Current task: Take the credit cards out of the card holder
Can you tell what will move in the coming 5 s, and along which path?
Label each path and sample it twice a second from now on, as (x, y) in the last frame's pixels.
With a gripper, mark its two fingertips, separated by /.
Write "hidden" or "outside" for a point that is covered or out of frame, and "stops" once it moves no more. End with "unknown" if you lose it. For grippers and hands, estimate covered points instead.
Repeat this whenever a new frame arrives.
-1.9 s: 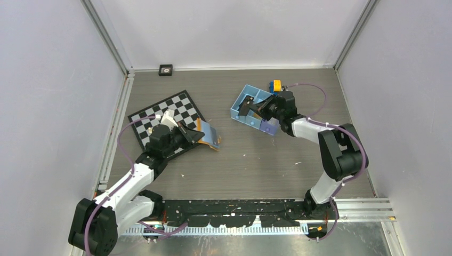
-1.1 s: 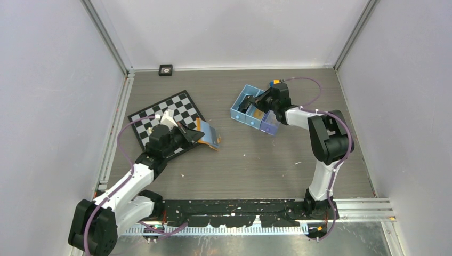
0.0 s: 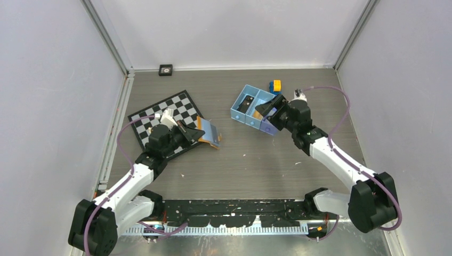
orange card holder: (209, 133) (218, 130) (226, 127) (229, 126) (226, 124) (221, 122) (216, 122) (216, 122) (217, 121) (218, 120) (223, 120)
dark grey credit card: (215, 135) (225, 132) (234, 128) (240, 126) (237, 124) (231, 121) (225, 120) (226, 121) (227, 120) (228, 118) (232, 118)
robot's left gripper: (203, 131)/(203, 131) (211, 128)/(211, 128) (218, 129)/(219, 129) (219, 128)/(219, 128) (216, 127)/(216, 127) (211, 125)/(211, 125) (209, 125)/(210, 125) (211, 126)/(211, 126) (210, 126)/(210, 126) (208, 124)/(208, 124) (206, 125)/(206, 125)
robot's right gripper: (257, 107)/(268, 117) (250, 120)/(260, 126) (246, 120)/(254, 125) (241, 119)/(244, 122) (242, 118)/(242, 120) (242, 119)/(241, 121) (237, 120)/(237, 124) (230, 123)/(233, 128) (227, 125)/(228, 129) (231, 123)/(230, 124) (235, 123)/(235, 123)

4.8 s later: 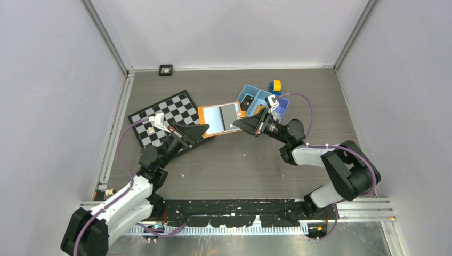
orange card holder: (220, 119) (228, 121) (230, 126) (226, 130) (223, 128) (220, 126) (218, 125) (217, 124) (219, 122) (220, 123) (221, 126)
dark grey credit card: (230, 117) (236, 120) (237, 124) (232, 127) (230, 125) stops
robot's left gripper: (207, 124)/(207, 124) (188, 127)/(196, 122) (212, 128)/(213, 128) (223, 132)/(224, 131) (223, 130)/(225, 130) (221, 127)/(223, 126) stops
robot's right gripper: (234, 122)/(233, 122) (243, 122)/(243, 122) (241, 130)/(243, 130) (237, 132)/(239, 132) (234, 130)/(236, 130) (232, 129)/(233, 129) stops

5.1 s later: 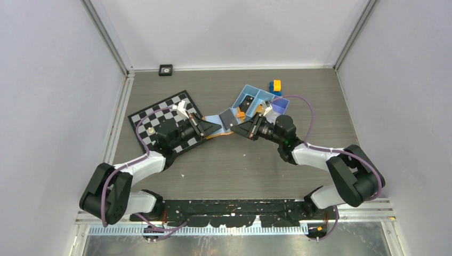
robot's left gripper: (220, 125)/(220, 125) (209, 132)/(217, 126) (207, 132)/(216, 124) (214, 128)/(216, 126) (213, 126)/(213, 126) (216, 128)/(217, 128) (217, 127)/(217, 127) (210, 128)/(212, 127) (206, 131)/(212, 127) (191, 128)/(198, 124) (213, 131)/(219, 130)
robot's right gripper: (231, 128)/(232, 129) (234, 127)/(235, 128) (235, 126)/(235, 127) (230, 131)/(230, 131) (229, 130)/(233, 130) (233, 129)/(234, 129) (234, 130)/(234, 130) (235, 127)/(235, 127) (237, 126)/(237, 126) (242, 126)/(243, 126) (242, 128)/(242, 128)

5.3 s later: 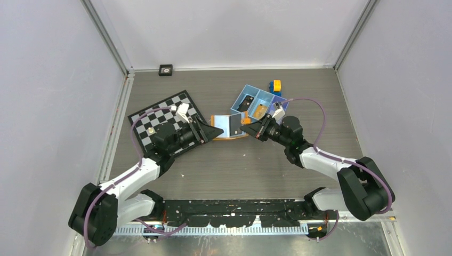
robot's left gripper: (217, 131)/(223, 130) (221, 135)/(225, 132) (208, 130)/(213, 128) (207, 129)/(211, 127) (211, 130)/(214, 129) (221, 132)/(223, 132) (228, 134)/(228, 134) (227, 134)/(229, 133) (224, 131)/(228, 129) (224, 128)/(225, 127) (223, 124)/(224, 124)

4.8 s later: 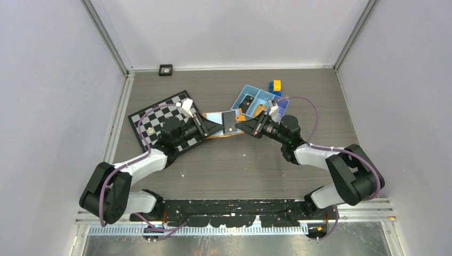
orange card holder: (223, 124) (223, 122) (223, 124) (224, 127) (225, 130) stops
robot's left gripper: (223, 126)/(224, 126) (224, 125)/(224, 124) (223, 127)/(224, 126) (226, 130)/(227, 129) (225, 130)/(228, 128) (226, 130)/(228, 129) (225, 129)/(225, 129) (221, 131)/(226, 128) (221, 131)/(227, 126) (213, 133)/(223, 126) (218, 129)/(226, 125)

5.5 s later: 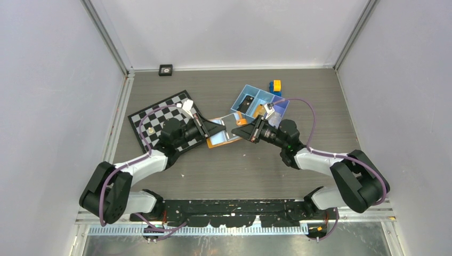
orange card holder: (225, 130) (226, 131) (226, 131) (226, 130) (227, 131) (230, 133) (232, 136) (231, 137) (233, 137) stops
dark grey credit card: (232, 127) (231, 127) (232, 128) (232, 127) (234, 127) (237, 131) (239, 135) stops
robot's left gripper: (224, 127)/(225, 126) (224, 127)/(225, 127) (225, 127)/(225, 127) (226, 126)/(226, 125) (228, 133)/(229, 132) (230, 133)/(231, 133) (231, 131)/(231, 131) (229, 132)/(229, 132) (220, 132)/(225, 132) (199, 133)/(211, 131) (222, 140)/(227, 140)
robot's right gripper: (232, 131)/(233, 131) (235, 129)/(239, 130) (238, 130)/(240, 130) (238, 127)/(240, 128) (230, 131)/(234, 133) (233, 130)/(240, 130) (238, 132)/(243, 132) (240, 134)/(242, 134) (244, 136)/(245, 136) (248, 134)/(250, 134) (245, 136)/(247, 137)

